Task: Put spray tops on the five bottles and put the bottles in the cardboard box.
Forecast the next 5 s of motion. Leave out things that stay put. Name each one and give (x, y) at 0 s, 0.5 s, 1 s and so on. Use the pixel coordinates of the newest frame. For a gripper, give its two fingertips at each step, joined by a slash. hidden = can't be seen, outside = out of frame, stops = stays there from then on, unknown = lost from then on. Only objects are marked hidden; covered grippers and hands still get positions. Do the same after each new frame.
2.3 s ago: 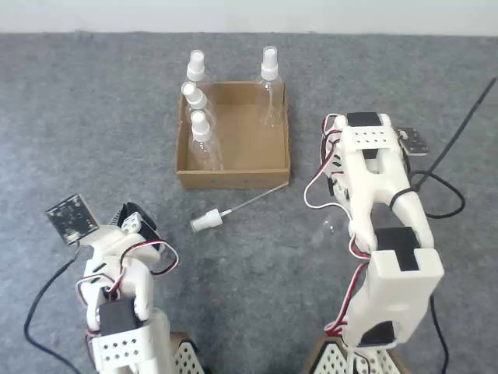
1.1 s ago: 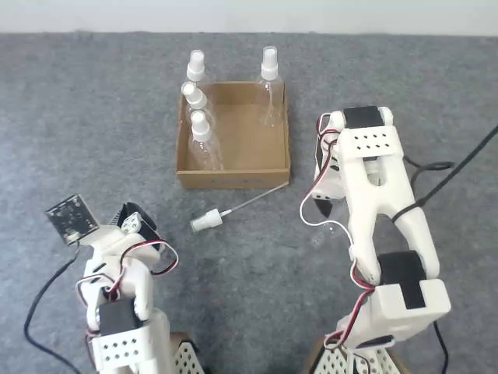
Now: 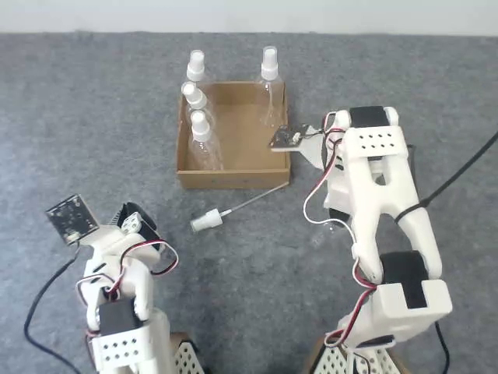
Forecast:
clear plastic bottle: (334, 225) (334, 225) (330, 229) (324, 241) (326, 243) (329, 233) (328, 233) (328, 233) (328, 233) (328, 233) (324, 238)
right gripper: (338, 225)/(342, 201) (356, 245)/(357, 213) (349, 251)/(351, 217) (349, 264)/(354, 224) (347, 268)/(355, 227) (338, 256)/(348, 222) (324, 253)/(338, 222) (320, 252)/(337, 223) (322, 250)/(339, 226) (322, 250)/(339, 227) (317, 260)/(336, 234)

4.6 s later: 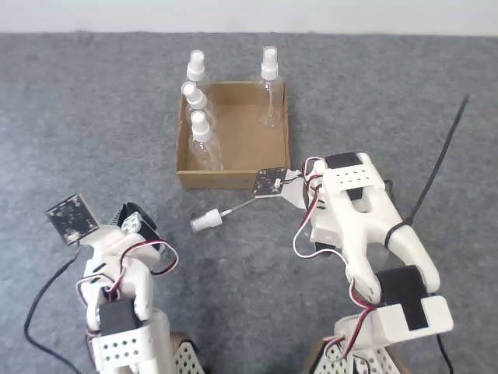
clear plastic bottle: (328, 233) (323, 239) hidden hidden hidden hidden (303, 228) (302, 228) (302, 228) (304, 227) (307, 226)
left gripper: (124, 204)/(129, 203) (124, 204)/(129, 203) (124, 204)/(129, 203) (124, 204)/(129, 203) (124, 204)/(129, 203) (119, 205)/(124, 203) (114, 206)/(118, 204) (132, 206)/(137, 205) (152, 207)/(158, 206) (177, 207)/(187, 209) (190, 206)/(205, 214)
right gripper: (322, 250)/(339, 227) (316, 263)/(335, 236) (293, 266)/(315, 245) (285, 263)/(310, 242) (277, 259)/(305, 238) (279, 247)/(309, 229) (281, 235)/(313, 221) (280, 235)/(311, 221) (279, 235)/(311, 220) (281, 233)/(314, 219) (284, 231)/(316, 218)

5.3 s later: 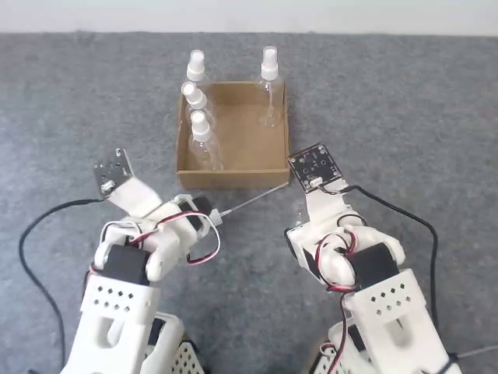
white spray top with tube: (230, 211) (230, 211) (230, 211) (230, 211) (229, 210) (228, 208) (226, 205) (221, 206) (211, 221) (206, 228) (189, 238)
left gripper: (188, 203)/(205, 220) (187, 198)/(202, 222) (192, 204)/(207, 229) (195, 209)/(207, 228) (199, 213)/(207, 228) (199, 211)/(205, 224) (196, 204)/(201, 217) (193, 200)/(195, 214) (183, 208)/(180, 222) (180, 212)/(175, 225) (168, 214)/(159, 225)

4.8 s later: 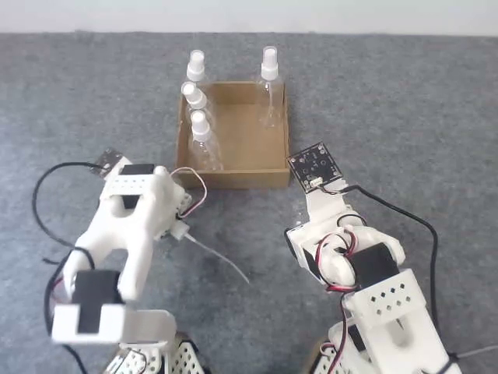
clear plastic bottle: (309, 225) (307, 226) (300, 230) (283, 236) (272, 236) (269, 232) (265, 228) (258, 231) (255, 232) stops
white spray top with tube: (195, 241) (181, 235) (169, 225) (161, 210) (153, 198) (145, 190) (137, 182) (159, 192) (171, 192) (209, 207) (219, 211)
left gripper: (173, 216)/(164, 228) (160, 211)/(151, 222) (146, 200)/(143, 212) (127, 181)/(133, 181) (112, 167)/(122, 159) (99, 159)/(111, 152) (87, 151)/(100, 144) (117, 155)/(129, 150) (129, 155)/(141, 150) (184, 167)/(198, 165) (198, 175)/(223, 178)
right gripper: (286, 230)/(318, 217) (285, 231)/(317, 218) (277, 237)/(309, 221) (260, 244)/(290, 223) (249, 242)/(278, 219) (245, 235)/(274, 211) (241, 228)/(269, 203) (233, 231)/(260, 204) (230, 235)/(256, 206) stops

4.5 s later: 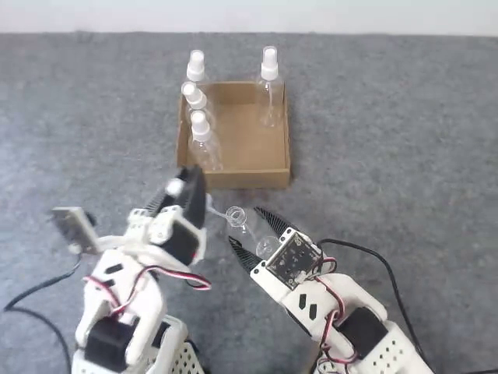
clear plastic bottle: (254, 234) (254, 234) (254, 234) (254, 234) (257, 233) (260, 232) (252, 238) (234, 252) (230, 250) (234, 242) (244, 214)
white spray top with tube: (209, 207) (219, 211) (230, 215) (240, 219) (245, 218) (250, 217) (242, 222) (229, 236) (234, 242) (241, 237) (261, 214)
left gripper: (184, 167)/(198, 165) (198, 175)/(223, 178) (211, 183)/(248, 191) (225, 192)/(273, 203) (183, 186)/(212, 192) (141, 180)/(151, 181) (135, 178)/(141, 177) (181, 176)/(186, 176) (205, 179)/(210, 180) (165, 184)/(170, 185) (145, 187)/(150, 187)
right gripper: (228, 236)/(254, 207) (228, 236)/(255, 208) (229, 237)/(255, 208) (229, 237)/(255, 208) (233, 235)/(260, 207) (238, 233)/(264, 206) (231, 240)/(258, 212) (216, 254)/(241, 224) (213, 256)/(239, 225) (219, 250)/(246, 221) (233, 225)/(264, 199)

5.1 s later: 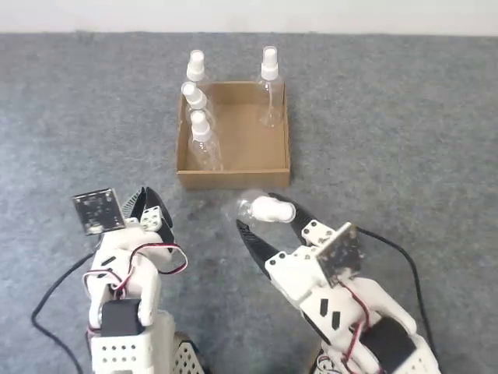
clear plastic bottle: (247, 207) (252, 173) (257, 138) (259, 122) (256, 126) (256, 130) (258, 133) stops
white spray top with tube: (265, 209) (265, 169) (265, 129) (263, 110) (259, 111) stops
right gripper: (237, 220)/(268, 193) (239, 179)/(271, 159) (240, 139)/(274, 124) (240, 119)/(275, 108) (239, 122)/(272, 111) (239, 125)/(273, 115) (242, 132)/(276, 121) (245, 139)/(278, 127) (246, 143)/(280, 131) (254, 158)/(286, 145) (274, 187)/(292, 181)

